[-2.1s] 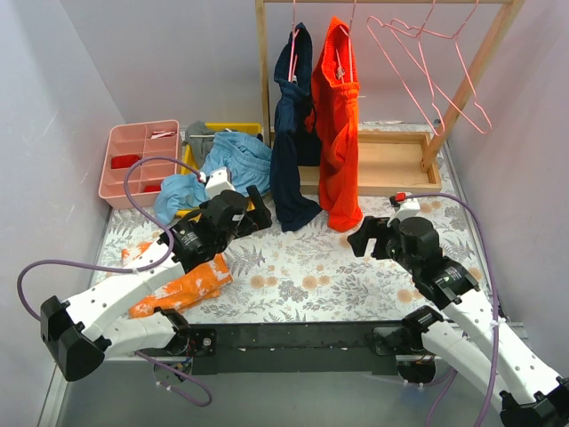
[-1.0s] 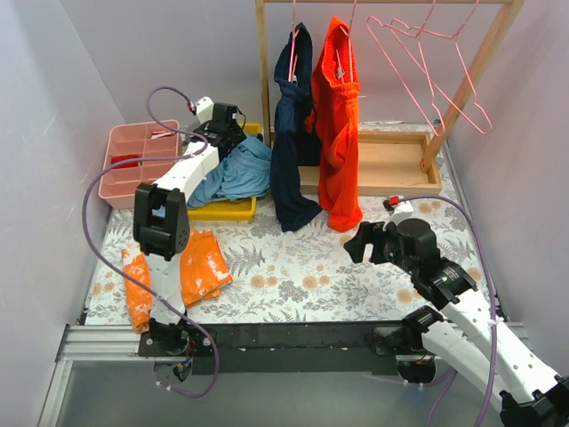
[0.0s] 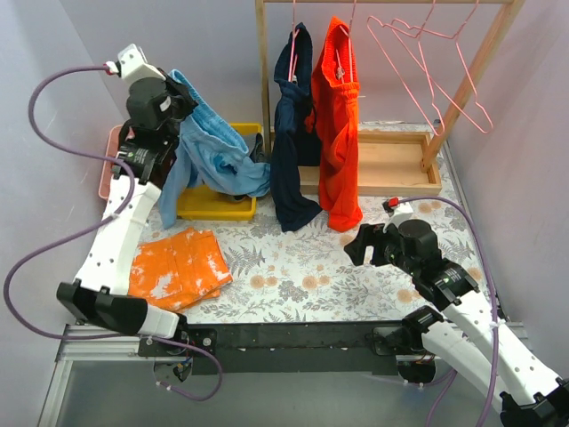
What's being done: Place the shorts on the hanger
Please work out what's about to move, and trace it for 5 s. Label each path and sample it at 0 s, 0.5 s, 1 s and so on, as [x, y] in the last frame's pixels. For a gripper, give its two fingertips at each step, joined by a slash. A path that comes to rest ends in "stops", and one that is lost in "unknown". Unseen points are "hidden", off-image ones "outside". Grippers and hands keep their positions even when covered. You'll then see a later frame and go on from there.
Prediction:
light blue shorts: [209, 151] [218, 164] [227, 176] [238, 190] [253, 207] [282, 267] [281, 275] [280, 280] [280, 280] [287, 263] [299, 223]
robot's left gripper: [185, 86]/[186, 85] [210, 88]/[211, 88] [226, 139]/[228, 139] [214, 149]/[216, 149] [168, 123]/[170, 123] [235, 183]/[237, 183] [259, 249]/[270, 246] [262, 248]/[269, 248] [264, 251]/[266, 250] [264, 238]/[266, 237] [250, 142]/[252, 142]
robot's right gripper: [346, 246]/[371, 242] [334, 233]/[354, 225] [270, 238]/[290, 231] [255, 215]/[255, 215] [294, 162]/[294, 162] [324, 187]/[324, 187] [339, 249]/[339, 249] [335, 251]/[347, 247] [343, 279]/[361, 277] [352, 280]/[352, 280] [390, 159]/[390, 159]

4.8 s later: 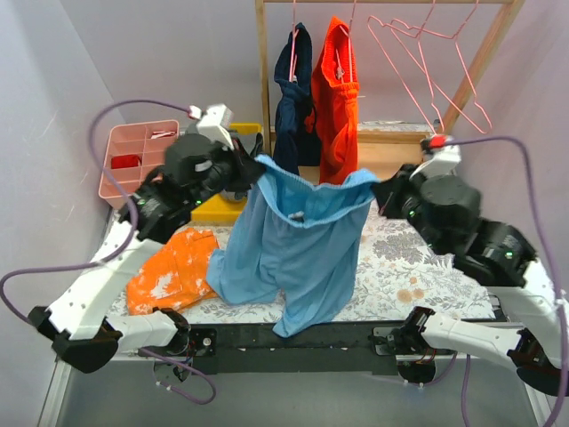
light blue shorts: [293, 245] [306, 197] [303, 246] [306, 251] stops
pink wire hanger: [412, 62] [412, 62] [412, 62] [412, 62] [412, 62] [412, 62] [412, 62] [412, 62] [413, 58] [412, 59] [416, 78]
robot's left gripper: [263, 168]/[264, 168] [234, 142]/[235, 142] [257, 242]/[259, 242] [271, 234]/[274, 234] stops
robot's right gripper: [374, 184]/[374, 184] [377, 152]/[377, 152] [359, 254]/[361, 253] [348, 181]/[372, 175] [397, 101]/[426, 98] [418, 93]/[448, 89] [411, 94]/[433, 91] [414, 90]/[425, 89] [415, 95]/[417, 95] [410, 86]/[410, 86] [417, 98]/[417, 98]

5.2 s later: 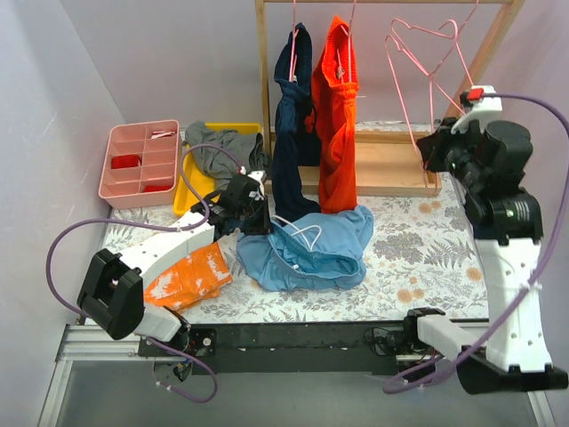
light blue shorts: [307, 251] [303, 249] [298, 249] stops
pink wire hanger: [421, 96] [389, 141] [326, 194] [322, 229] [316, 241] [298, 248] [287, 252] [284, 251] stops
robot's left gripper: [270, 230]/[272, 230] [260, 227]/[263, 227] [247, 230]/[250, 229] [242, 229]/[244, 229] [241, 228]/[244, 228] [248, 230]/[251, 230] [248, 232]/[261, 234] [269, 227]/[288, 237] [273, 221]/[287, 225] [273, 222]/[275, 223] [271, 221]/[273, 222]
robot's right gripper: [420, 140]/[420, 140] [397, 189]/[397, 189] [349, 228]/[349, 228] [350, 257]/[350, 257] [340, 269]/[340, 269] [316, 265]/[316, 265] [303, 270]/[303, 270] [301, 270]/[301, 270] [302, 271]/[302, 271] [309, 265]/[323, 255] [329, 268]/[344, 264]

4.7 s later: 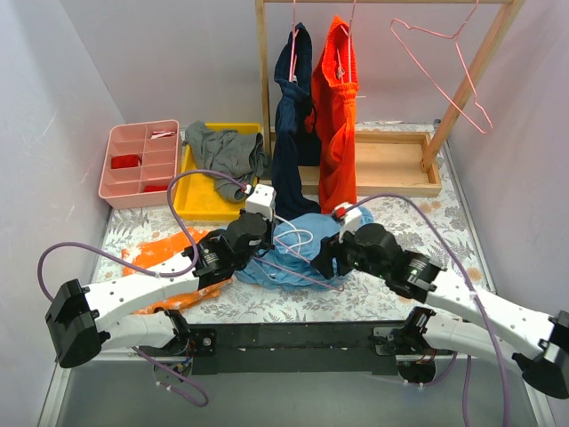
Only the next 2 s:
pink wire hanger: [284, 249] [283, 249] [282, 247] [281, 242] [280, 238]
robot's left gripper: [273, 222]/[275, 223] [271, 221]/[273, 222] [268, 217]/[270, 217] [265, 206]/[266, 206] [263, 208]/[264, 208]
robot's right gripper: [311, 261]/[327, 251] [329, 271]/[343, 267] [332, 273]/[332, 273] [346, 265]/[346, 265] [347, 258]/[347, 258]

